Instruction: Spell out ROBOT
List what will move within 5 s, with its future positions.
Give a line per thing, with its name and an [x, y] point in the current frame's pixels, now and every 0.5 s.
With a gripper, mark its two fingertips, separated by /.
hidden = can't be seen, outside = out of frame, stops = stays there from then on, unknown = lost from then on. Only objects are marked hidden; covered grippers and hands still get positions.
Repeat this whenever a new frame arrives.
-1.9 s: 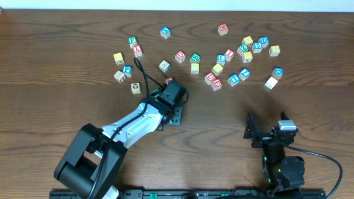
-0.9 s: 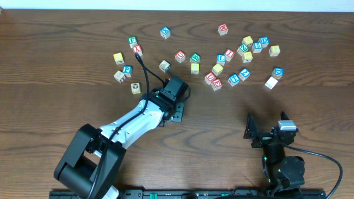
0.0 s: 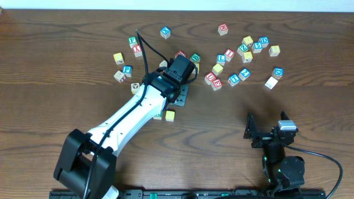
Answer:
robot's left gripper: [168, 93]/[178, 96] [159, 83]/[176, 87] [112, 97]/[132, 101] [109, 108]/[129, 114] [105, 106]/[137, 117] stops
robot's right gripper: [250, 113]/[279, 112] [250, 113]/[279, 112] [250, 113]/[279, 112] [250, 113]/[279, 112] [250, 113]/[279, 112] [250, 113]/[279, 112] [250, 113]/[279, 112] [251, 112]/[280, 111] [248, 92]/[281, 85] [221, 44]/[249, 33] [200, 40]/[223, 29]

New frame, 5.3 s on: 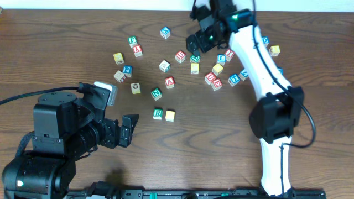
robot's right gripper: [189, 46]/[210, 34] [188, 65]/[203, 52] [187, 61]/[200, 48] [187, 61]/[200, 49] [189, 62]/[198, 54] [192, 61]/[195, 58] [192, 61]/[195, 58] [190, 54]/[194, 51] [197, 42]/[202, 40] [188, 73]/[193, 72] [183, 85]/[188, 84]

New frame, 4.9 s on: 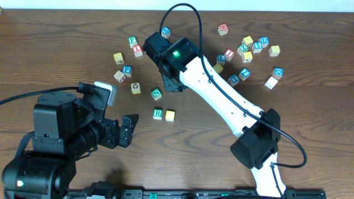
robot's right gripper: [181, 83]/[186, 82] [189, 96]/[195, 95] [187, 112]/[192, 111] [188, 118]/[193, 118] [181, 121]/[185, 121] [181, 120]/[186, 120] [181, 118]/[185, 118] [178, 115]/[183, 115] stops

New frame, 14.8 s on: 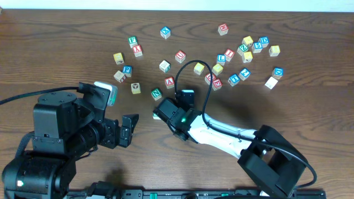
robot's right gripper: [182, 115]/[187, 115] [184, 115]/[189, 115] [184, 115]/[189, 115] [184, 115]/[189, 115] [186, 114]/[191, 114] [186, 113]/[193, 114] [184, 113]/[196, 115] [182, 113]/[197, 115] stops

